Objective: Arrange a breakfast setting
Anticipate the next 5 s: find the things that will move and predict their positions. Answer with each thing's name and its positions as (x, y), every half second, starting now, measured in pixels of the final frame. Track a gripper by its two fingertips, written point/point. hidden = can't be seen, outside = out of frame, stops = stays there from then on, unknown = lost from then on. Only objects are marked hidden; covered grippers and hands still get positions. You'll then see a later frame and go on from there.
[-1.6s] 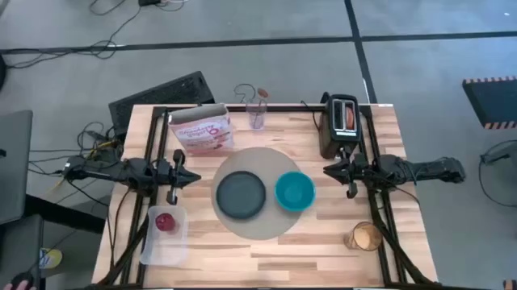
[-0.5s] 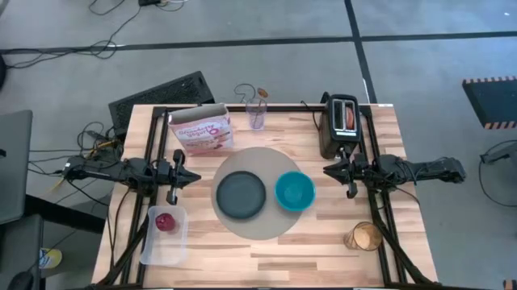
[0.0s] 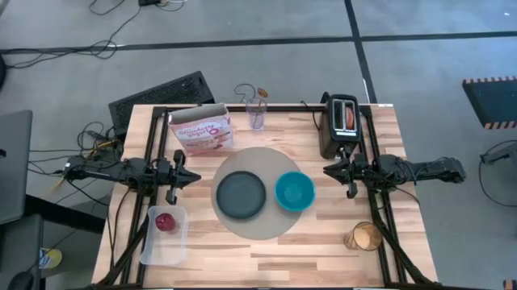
robot's left gripper: (201, 178)/(201, 178) (195, 178)/(195, 178) (200, 154)/(200, 154) (184, 105)/(184, 105) (178, 100)/(187, 106) (174, 98)/(185, 106) (170, 102)/(183, 110) (173, 108)/(188, 119) (168, 105)/(183, 121) (172, 104)/(185, 120) (173, 102)/(184, 119)

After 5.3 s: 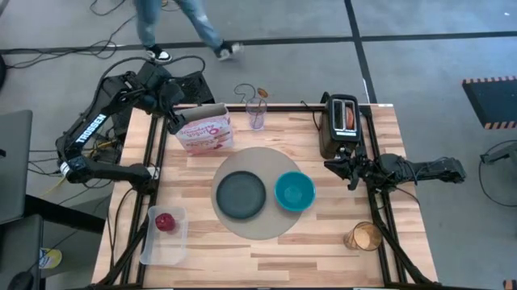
pink cereal box: (202, 130) (202, 130) (202, 130) (204, 128) (208, 126) (214, 130) (219, 137) (223, 141) stops
robot's left gripper: (179, 105)/(189, 122) (179, 112)/(189, 129) (184, 118)/(192, 133) (190, 126)/(192, 130) (197, 125)/(197, 125) (205, 125)/(205, 125) (216, 133)/(216, 133) (219, 140)/(219, 140) stops
robot's right gripper: (324, 164)/(324, 162) (325, 164)/(324, 162) (325, 164)/(324, 162) (324, 164)/(324, 162) (325, 162)/(325, 159) (331, 157)/(330, 147) (322, 157)/(324, 147) (311, 157)/(315, 146) (292, 147)/(295, 135) (265, 143)/(266, 131) (248, 144)/(249, 131)

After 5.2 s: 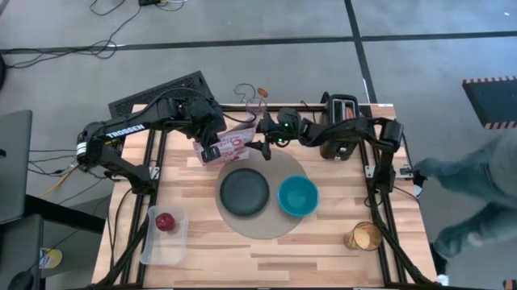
pink cereal box: (224, 143) (225, 144) (223, 142) (236, 118) (254, 95) (270, 80) (263, 83) (258, 83) (249, 86) (240, 89) (238, 90)
robot's left gripper: (219, 141)/(219, 141) (219, 141)/(219, 141) (214, 139)/(215, 144) (194, 118)/(200, 134) (188, 110)/(194, 128) (215, 107)/(220, 121) (226, 101)/(231, 116) (228, 104)/(230, 114) (215, 108)/(217, 115) (202, 109)/(204, 117) (205, 109)/(206, 117)
robot's right gripper: (244, 145)/(245, 133) (243, 147)/(243, 140) (242, 141)/(242, 140) (250, 124)/(250, 123) (276, 101)/(276, 100) (289, 93)/(289, 92) (279, 101)/(279, 100) (275, 101)/(275, 100) (284, 105)/(283, 94) (287, 116)/(287, 106) (271, 117)/(271, 115)

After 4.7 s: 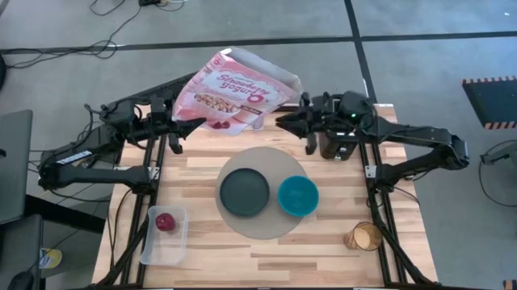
pink cereal box: (237, 90) (238, 90) (240, 89) (239, 103) (242, 130) (246, 154) (254, 173) (262, 177) (267, 178) stops
robot's left gripper: (204, 110)/(205, 117) (205, 109)/(206, 116) (211, 111)/(212, 118) (206, 116)/(207, 123) (209, 138)/(209, 145) (211, 156)/(212, 162) (222, 168)/(222, 175) (227, 167)/(227, 174) (234, 164)/(234, 172) stops
robot's right gripper: (276, 121)/(276, 118) (272, 112)/(272, 112) (268, 107)/(268, 107) (280, 121)/(280, 116) (317, 149)/(317, 143) (338, 158)/(336, 152) (340, 153)/(339, 147) stops

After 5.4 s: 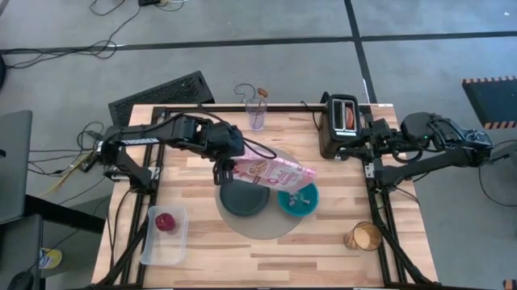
pink cereal box: (269, 170) (271, 171) (273, 172) (275, 173) (274, 177) (275, 177) (277, 174) (276, 174) (268, 172) (258, 176) (257, 171)
robot's left gripper: (235, 155)/(235, 163) (236, 159)/(236, 167) (237, 157)/(237, 165) (241, 155)/(241, 164) (243, 156)/(243, 164) (242, 156)/(242, 165) (242, 156)/(242, 164) (242, 155)/(242, 164) (232, 160)/(233, 168) (225, 165)/(226, 172) (227, 167)/(228, 174)
robot's right gripper: (339, 152)/(339, 146) (339, 152)/(339, 146) (339, 153)/(339, 146) (339, 153)/(339, 147) (340, 154)/(339, 148) (340, 154)/(339, 148) (340, 154)/(339, 148) (340, 154)/(339, 148) (340, 154)/(339, 148) (339, 148)/(338, 142) (335, 141)/(334, 135)

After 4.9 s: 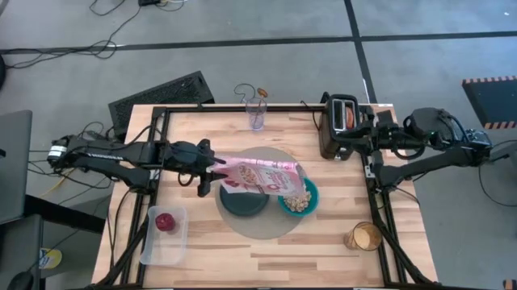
pink cereal box: (258, 176) (252, 152) (247, 129) (245, 112) (242, 104) (250, 114) (256, 115) (257, 117) (260, 125) (259, 135) (259, 135)
robot's left gripper: (227, 168)/(228, 175) (228, 158)/(227, 165) (221, 143)/(219, 150) (219, 134)/(218, 141) (218, 129)/(217, 137) (220, 132)/(219, 139) (228, 135)/(227, 143) (228, 136)/(227, 145) (215, 131)/(216, 149) (207, 131)/(208, 142) (217, 141)/(217, 141)
robot's right gripper: (336, 142)/(336, 136) (331, 135)/(330, 129) (315, 140)/(314, 130) (287, 153)/(287, 127) (276, 141)/(277, 118) (266, 133)/(268, 114) (258, 138)/(259, 127) (258, 135)/(259, 128) (266, 143)/(267, 136) (273, 149)/(274, 143) (273, 149)/(274, 143)

